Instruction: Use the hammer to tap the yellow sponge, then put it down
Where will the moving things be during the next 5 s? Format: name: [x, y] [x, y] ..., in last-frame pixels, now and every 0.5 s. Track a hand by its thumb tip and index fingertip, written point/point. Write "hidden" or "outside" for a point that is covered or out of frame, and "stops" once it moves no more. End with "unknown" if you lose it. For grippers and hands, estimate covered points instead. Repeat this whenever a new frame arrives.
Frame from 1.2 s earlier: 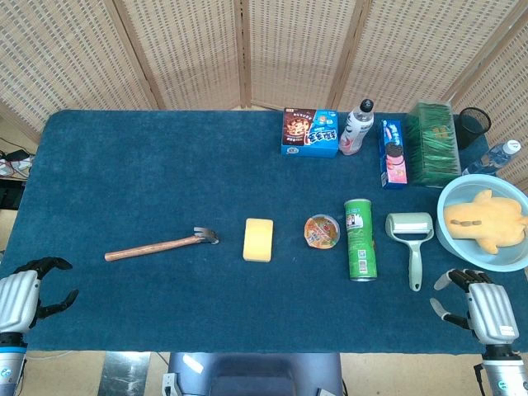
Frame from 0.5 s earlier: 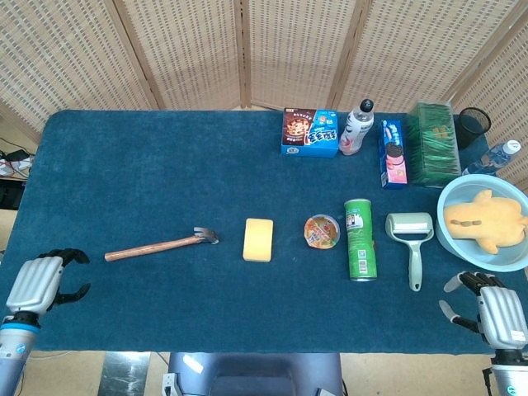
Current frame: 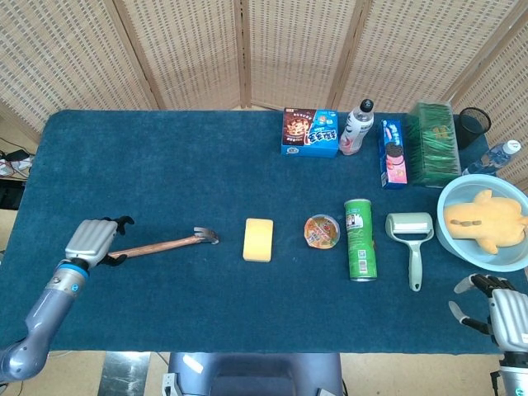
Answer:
claw hammer with wooden handle: [166, 245] [166, 245] [167, 244] [173, 235] [179, 229] [192, 235] [211, 237] [224, 237] [217, 231] [207, 240] [203, 243]
left robot hand: [125, 257]/[134, 222] [159, 256]/[169, 225] [166, 255]/[177, 229] [173, 253]/[184, 227] [179, 245]/[191, 220] [191, 247]/[203, 223] [211, 247]/[221, 226] [222, 248]/[232, 229] [212, 246]/[223, 225] [202, 254]/[213, 234] [199, 256]/[210, 236]
right robot hand: [450, 303]/[455, 291] [458, 307]/[464, 296] [464, 309]/[472, 298] [468, 313]/[476, 301] [471, 314]/[478, 303] [475, 316]/[483, 306] [481, 317]/[489, 307] stops

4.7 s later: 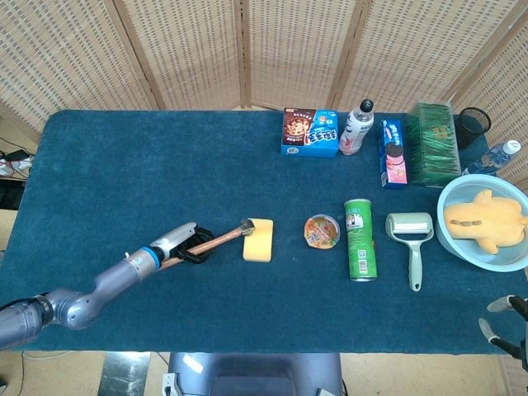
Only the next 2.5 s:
claw hammer with wooden handle: [205, 246] [201, 241] [178, 232] [166, 232] [175, 246] [175, 246]
left robot hand: [202, 259]/[212, 239] [197, 254]/[209, 233] [175, 246]/[186, 225] [164, 245]/[173, 224] [168, 253]/[173, 215] [139, 262]/[139, 209]
right robot hand: [479, 319]/[488, 309] [480, 320]/[488, 309] [476, 319]/[483, 308] [473, 318]/[481, 308] [474, 316]/[481, 306] [465, 309]/[472, 298]

